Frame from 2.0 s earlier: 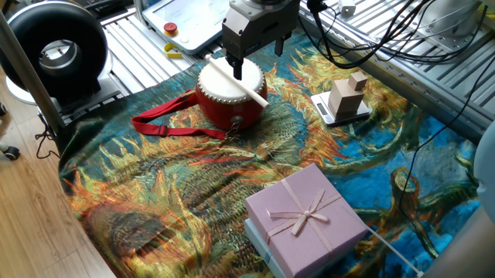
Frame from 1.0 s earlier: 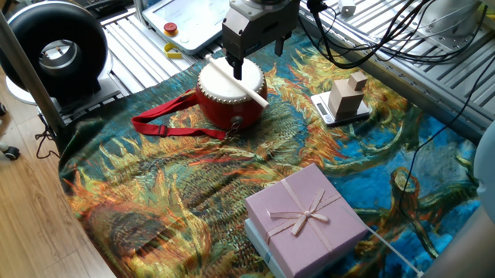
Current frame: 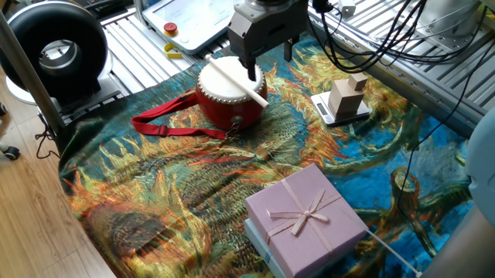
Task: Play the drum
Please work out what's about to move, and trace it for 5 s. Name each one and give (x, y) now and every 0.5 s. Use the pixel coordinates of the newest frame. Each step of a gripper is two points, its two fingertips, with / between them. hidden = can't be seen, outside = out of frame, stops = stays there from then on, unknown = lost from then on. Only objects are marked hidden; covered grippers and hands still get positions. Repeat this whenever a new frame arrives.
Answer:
gripper: (270, 66)/(273, 65) (273, 66)/(275, 65) (270, 57)/(272, 55) (252, 56)/(260, 51) (242, 58)/(257, 49) (238, 65)/(259, 51) (243, 74)/(263, 59) (240, 80)/(261, 66) (244, 83)/(264, 68) (247, 84)/(267, 69) (247, 85)/(266, 70)

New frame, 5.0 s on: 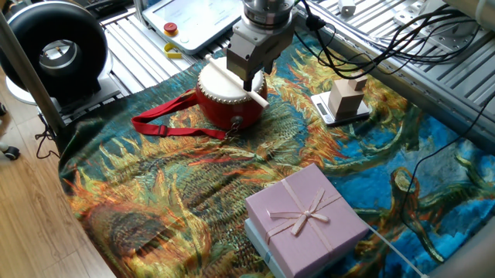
gripper: (247, 85)/(266, 70) (245, 85)/(265, 70) (245, 85)/(265, 70) (247, 88)/(267, 73) (249, 92)/(269, 78) (253, 90)/(273, 75) (256, 89)/(275, 73) (255, 89)/(274, 73) (249, 90)/(268, 75) (242, 92)/(261, 77) (243, 97)/(262, 83)

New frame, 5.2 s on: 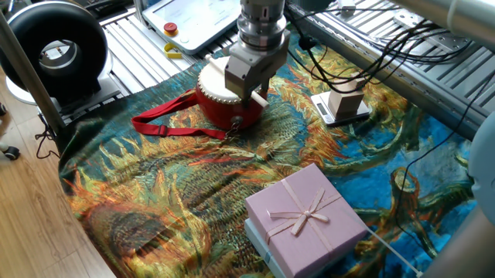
wooden drumstick: (237, 81) (237, 81) (237, 81) (237, 81) (237, 81) (236, 82) (238, 79) (242, 71) (247, 65) (252, 61) (249, 67)
gripper: (245, 102)/(263, 87) (246, 110)/(265, 95) (248, 111)/(263, 98) (250, 109)/(263, 100) (255, 104)/(258, 103) (255, 104)/(257, 102) (258, 100)/(260, 99) (264, 91)/(266, 89) (270, 84)/(273, 82) (275, 82)/(277, 81) (275, 85)/(277, 84)

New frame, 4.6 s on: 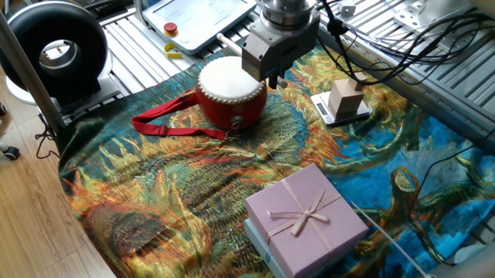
wooden drumstick: (252, 61) (249, 68) (246, 75) (243, 81) (245, 72) (246, 59) (243, 52) (238, 51) (236, 51) stops
gripper: (275, 82)/(277, 81) (275, 85)/(277, 83) (267, 100)/(269, 99) (259, 116)/(261, 115) (263, 112)/(266, 110) (268, 94)/(270, 93) (266, 86)/(269, 84) (261, 84)/(263, 83) (257, 85)/(259, 83) (254, 86)/(257, 84) (253, 87)/(255, 85)

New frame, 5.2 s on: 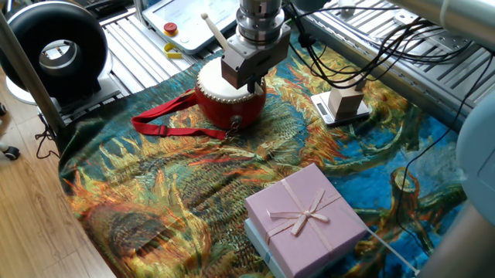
wooden drumstick: (233, 54) (232, 56) (231, 57) (231, 58) (232, 61) (233, 73) stops
gripper: (252, 87)/(254, 86) (251, 88)/(253, 87) (250, 89)/(253, 88) (251, 90)/(253, 88) (252, 89)/(254, 87) (248, 90)/(255, 86) (248, 90)/(255, 86) (250, 88)/(257, 84) (251, 87)/(264, 77) (259, 85)/(272, 75) (269, 81)/(276, 76)

